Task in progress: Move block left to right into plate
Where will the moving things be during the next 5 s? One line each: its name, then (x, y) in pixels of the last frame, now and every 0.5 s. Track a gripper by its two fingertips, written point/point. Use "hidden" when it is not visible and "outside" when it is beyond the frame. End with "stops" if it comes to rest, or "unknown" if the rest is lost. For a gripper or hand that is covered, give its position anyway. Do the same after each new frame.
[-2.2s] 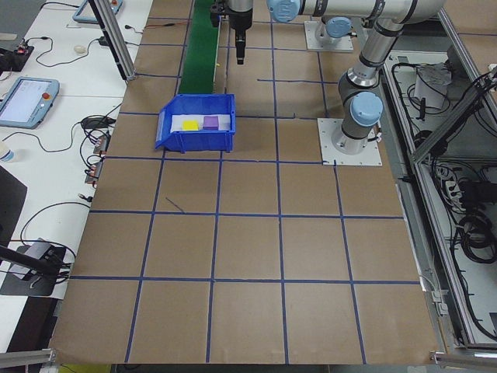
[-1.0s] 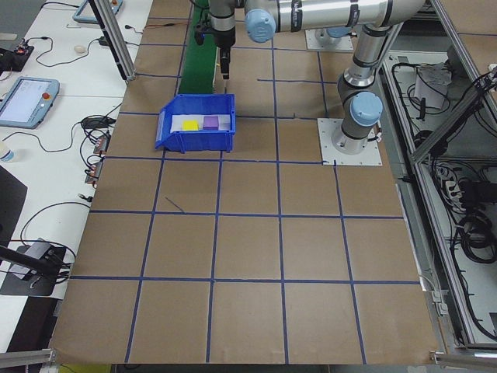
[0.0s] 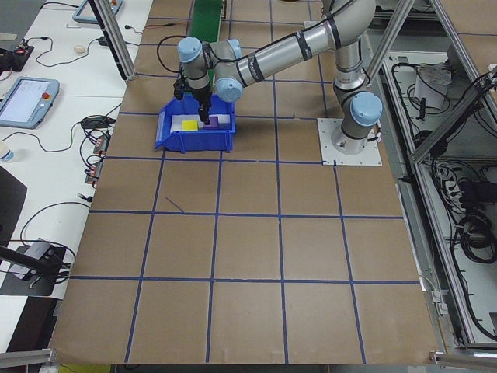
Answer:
purple block: (210, 124) (207, 110) (203, 96) (199, 83) (198, 82) (197, 82) (197, 79) (197, 75) (198, 70) (198, 65) (199, 60)
robot's left gripper: (207, 123)/(209, 108) (211, 127)/(211, 120) (210, 117)/(210, 112) (199, 83)/(200, 78) (194, 66)/(195, 60) (191, 78)/(194, 65) (198, 84)/(202, 69) (192, 76)/(195, 61) (187, 108)/(187, 92) (192, 126)/(191, 110) (194, 130)/(193, 118)
robot's right gripper: outside outside outside outside outside outside (226, 4)/outside (208, 19)/(210, 12) (203, 25)/(207, 21) (203, 27)/(208, 24) (201, 28)/(207, 27)

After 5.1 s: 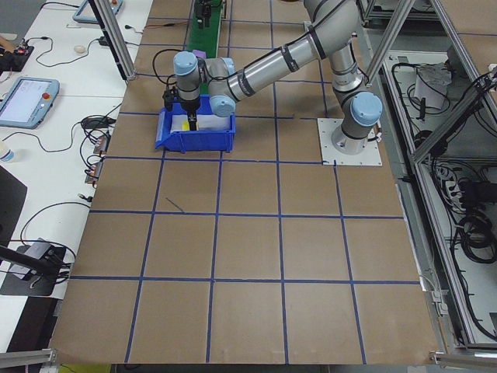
yellow block: (190, 127) (191, 115) (191, 103) (192, 94) (194, 88) (197, 81) (197, 79) (198, 74) (198, 70) (199, 65) (200, 61)
robot's left gripper: (193, 130)/(193, 120) (192, 127)/(192, 123) (190, 113)/(190, 109) (200, 78)/(200, 74) (203, 77)/(203, 72) (197, 85)/(200, 71) (193, 79)/(196, 64) (209, 76)/(210, 62) (234, 65)/(233, 50) (237, 62)/(236, 47) (237, 62)/(236, 47)
robot's right gripper: (201, 29)/(207, 27) (201, 32)/(208, 30) (201, 32)/(207, 30) (198, 31)/(205, 29) (198, 34)/(204, 32) (197, 36)/(203, 33) (198, 39)/(200, 37) (202, 14)/(201, 11) outside outside outside

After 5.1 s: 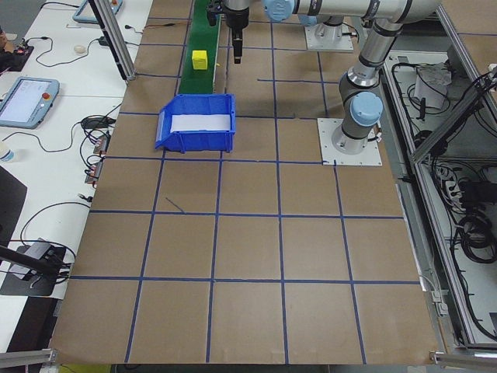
yellow block: (200, 60) (200, 55) (201, 51) (201, 46) (202, 42) (203, 38) (203, 34) (205, 28) (206, 21) hidden hidden
robot's right gripper: outside outside outside (212, 5)/outside (209, 18)/(212, 11) (204, 26)/(207, 20) (203, 28)/(206, 22) (204, 33)/(206, 28) (207, 22)/(207, 16) outside outside

